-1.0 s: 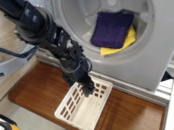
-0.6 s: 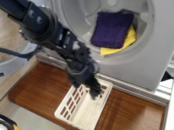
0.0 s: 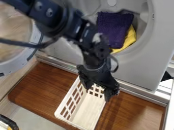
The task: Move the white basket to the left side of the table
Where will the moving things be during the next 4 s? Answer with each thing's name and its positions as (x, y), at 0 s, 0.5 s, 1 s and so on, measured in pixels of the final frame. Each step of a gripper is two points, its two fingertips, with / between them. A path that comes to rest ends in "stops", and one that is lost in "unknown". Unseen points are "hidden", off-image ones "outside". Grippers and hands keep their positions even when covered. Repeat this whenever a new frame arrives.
white plastic basket: (84, 103) (88, 104) (86, 101) (82, 93) (63, 83) (45, 76) (44, 76) (49, 81) (51, 83)
black robot gripper: (88, 90)/(107, 102) (89, 110)/(107, 124) (90, 117)/(100, 126) (89, 102)/(94, 106) (70, 89)/(73, 92) (50, 79)/(53, 82) (47, 80)/(51, 83) (48, 82)/(57, 87) (47, 80)/(61, 89)

